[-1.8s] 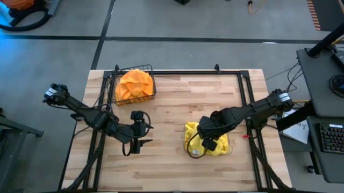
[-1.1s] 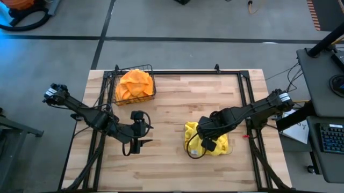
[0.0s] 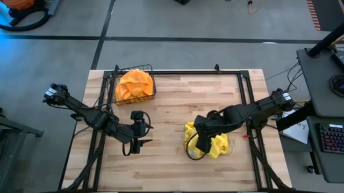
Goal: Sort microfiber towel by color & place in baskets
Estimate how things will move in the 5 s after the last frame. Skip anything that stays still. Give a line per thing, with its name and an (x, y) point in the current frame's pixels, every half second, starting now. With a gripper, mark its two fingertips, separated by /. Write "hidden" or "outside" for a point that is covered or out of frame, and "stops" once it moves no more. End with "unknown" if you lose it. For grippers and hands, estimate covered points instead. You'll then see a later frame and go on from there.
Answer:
robot's left gripper: (153, 129)/(153, 139) (153, 129)/(153, 139) (153, 129)/(152, 139) (157, 131)/(156, 141) (168, 139)/(167, 148) (168, 140)/(167, 148) (164, 136)/(163, 145) (158, 136)/(156, 144) (160, 142)/(159, 151) (155, 152)/(152, 161) (155, 152)/(152, 161)
robot's right gripper: (199, 140)/(201, 133) (201, 136)/(201, 136) (197, 137)/(197, 137) (198, 134)/(198, 134) (204, 138)/(204, 138) (210, 151)/(210, 151) (211, 140)/(211, 140) (209, 141)/(209, 141) (197, 146)/(197, 146) stops

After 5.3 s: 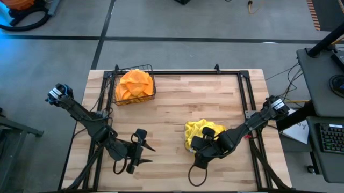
robot's left gripper: (155, 152)/(152, 161) (155, 152)/(152, 161) (155, 152)/(152, 161) (155, 152)/(152, 161) (155, 152)/(152, 161) (155, 152)/(152, 161) (156, 149)/(153, 158) (140, 137)/(139, 145) (129, 121)/(129, 126) (122, 108)/(122, 111) (129, 110)/(129, 113)
robot's right gripper: (196, 148)/(196, 148) (193, 142)/(193, 142) (196, 144)/(196, 144) (198, 139)/(198, 139) (198, 149)/(198, 149) (196, 141)/(196, 141) (196, 138)/(196, 138) (184, 139)/(184, 139) (191, 126)/(191, 126) (200, 117)/(200, 117) (211, 114)/(211, 114)

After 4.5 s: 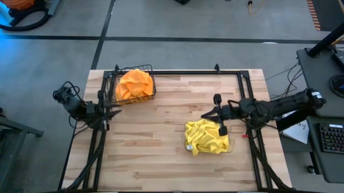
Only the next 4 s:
robot's left gripper: (122, 108)/(122, 111) (129, 110)/(129, 113) (133, 114)/(133, 117) (132, 109)/(133, 112) stops
robot's right gripper: (200, 117)/(200, 117) (211, 114)/(211, 114) (220, 115)/(220, 115) (219, 115)/(219, 115) stops

